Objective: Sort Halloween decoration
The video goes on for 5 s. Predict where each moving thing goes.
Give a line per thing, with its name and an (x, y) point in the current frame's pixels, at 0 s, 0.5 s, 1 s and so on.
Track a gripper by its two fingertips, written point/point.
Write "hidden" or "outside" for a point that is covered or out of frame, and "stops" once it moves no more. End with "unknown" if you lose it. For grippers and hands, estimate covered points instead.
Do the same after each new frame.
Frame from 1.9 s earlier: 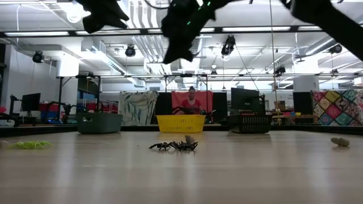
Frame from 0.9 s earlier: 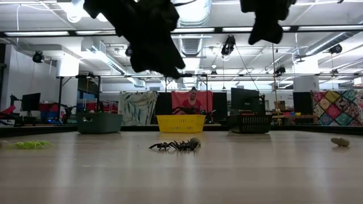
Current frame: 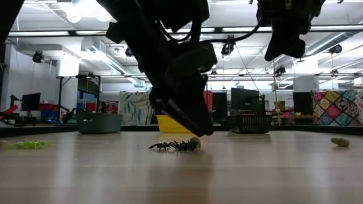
beige peanut-shaped toy: (195, 143) hidden hidden (195, 142) (201, 147) (210, 154) (221, 160) (235, 161) (233, 160) (220, 158) (207, 157)
robot's left gripper: (201, 132)/(209, 130) (186, 142)/(191, 143) (188, 141)/(192, 142) (192, 139)/(192, 139) (194, 124)/(194, 124) (171, 77)/(172, 76) (161, 61)/(161, 61) (147, 41)/(147, 41) outside outside outside
robot's right gripper: (266, 60)/(266, 60) (267, 59)/(267, 59) (267, 59)/(267, 59) (267, 59)/(267, 59) (267, 59)/(267, 59) (267, 59)/(267, 59) (273, 54)/(273, 54) (260, 10)/(260, 11) (303, 80)/(303, 80) (246, 130)/(241, 132) (221, 131)/(216, 129)

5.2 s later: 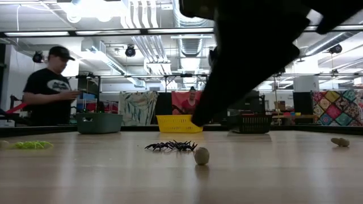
robot's right gripper: (201, 119)/(200, 120) (202, 152)/(201, 147) (197, 174)/(197, 169) (196, 170)/(196, 168) (169, 140)/(171, 140) (109, 71)/(112, 72) (109, 66)/(110, 68) (107, 86)/(108, 87) (102, 96)/(105, 97) (105, 90)/(110, 93) (150, 27)/(153, 32)

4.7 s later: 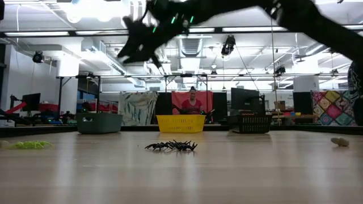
robot's left gripper: outside outside outside (128, 33)/(128, 33) (164, 77)/(164, 77) (167, 119)/(168, 117) (154, 140)/(155, 140) (152, 147)/(153, 147) (151, 149)/(151, 149) (145, 131)/(145, 131) (153, 115)/(153, 115)
robot's right gripper: (117, 60)/(121, 65) outside/(179, 5) outside outside (247, 11)/(246, 15) (245, 58)/(245, 61) (240, 65)/(241, 69) (237, 61)/(238, 64) (236, 61)/(237, 65) (236, 60)/(237, 64) (227, 65)/(231, 70)

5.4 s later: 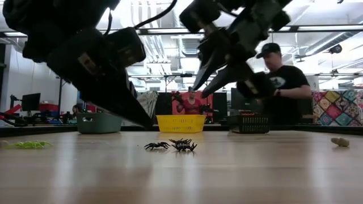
black toy spider: (157, 146) (162, 146) (162, 146) (160, 146) (158, 146) (156, 146) (155, 147) (156, 147) (159, 121) (161, 121) (164, 100)
robot's left gripper: (149, 123)/(149, 123) (147, 148)/(147, 148) (145, 146)/(145, 146) (147, 142)/(147, 142) (149, 140)/(149, 140) (147, 141)/(147, 141) (145, 143)/(145, 143) (141, 136)/(141, 136) (131, 81)/(131, 81) (126, 77)/(126, 77) (132, 61)/(132, 61)
robot's right gripper: (196, 89)/(200, 94) (177, 113)/(186, 121) (177, 118)/(184, 126) (167, 108)/(171, 110) (167, 112)/(172, 115) (154, 141)/(160, 141) (163, 149)/(165, 148) (165, 148)/(165, 148) (164, 120)/(164, 120) (165, 116)/(166, 116) (168, 92)/(168, 92)

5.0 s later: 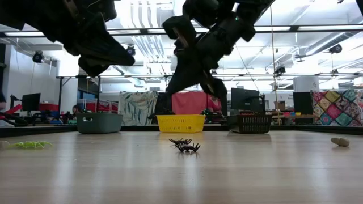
black toy spider: (164, 100) (217, 89) hidden hidden hidden hidden hidden hidden hidden hidden hidden
robot's left gripper: (132, 61)/(132, 61) (139, 48)/(139, 48) (153, 55)/(153, 55) (151, 64)/(151, 64) (143, 73)/(143, 73) (163, 75)/(162, 71) (174, 123)/(173, 121) (175, 143)/(175, 143) (175, 143)/(175, 143) (176, 136)/(176, 136) (177, 125)/(177, 125)
robot's right gripper: (168, 92)/(168, 92) (215, 85)/(215, 86) (245, 107)/(245, 107) (239, 115)/(240, 115) (229, 89)/(234, 92) (227, 38)/(231, 43) (243, 35)/(247, 40) (248, 42)/(253, 47) (248, 42)/(253, 47) (252, 47)/(258, 53) (223, 83)/(231, 91)

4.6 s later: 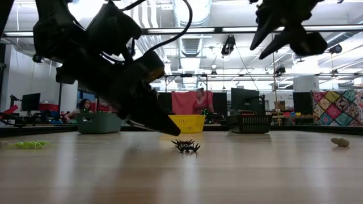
black toy spider: (183, 143) (184, 143) (187, 143) (188, 142) (193, 135) (202, 114) (210, 92) hidden hidden hidden hidden
robot's left gripper: (177, 133)/(177, 133) (176, 129)/(176, 129) (173, 145)/(173, 145) (173, 147)/(173, 147) (173, 146)/(173, 146) (152, 103)/(152, 103) (150, 68)/(150, 68) (149, 73)/(149, 73) (150, 77)/(150, 77) (139, 84)/(139, 84) (57, 91)/(57, 91)
robot's right gripper: (253, 51)/(260, 58) (220, 95)/(230, 104) (188, 120)/(202, 133) (180, 134)/(195, 148) (189, 143)/(189, 143) (200, 106)/(200, 106) (223, 91)/(223, 91) (251, 111)/(251, 111) (249, 111)/(251, 111) (239, 85)/(241, 85) (227, 71)/(230, 72)

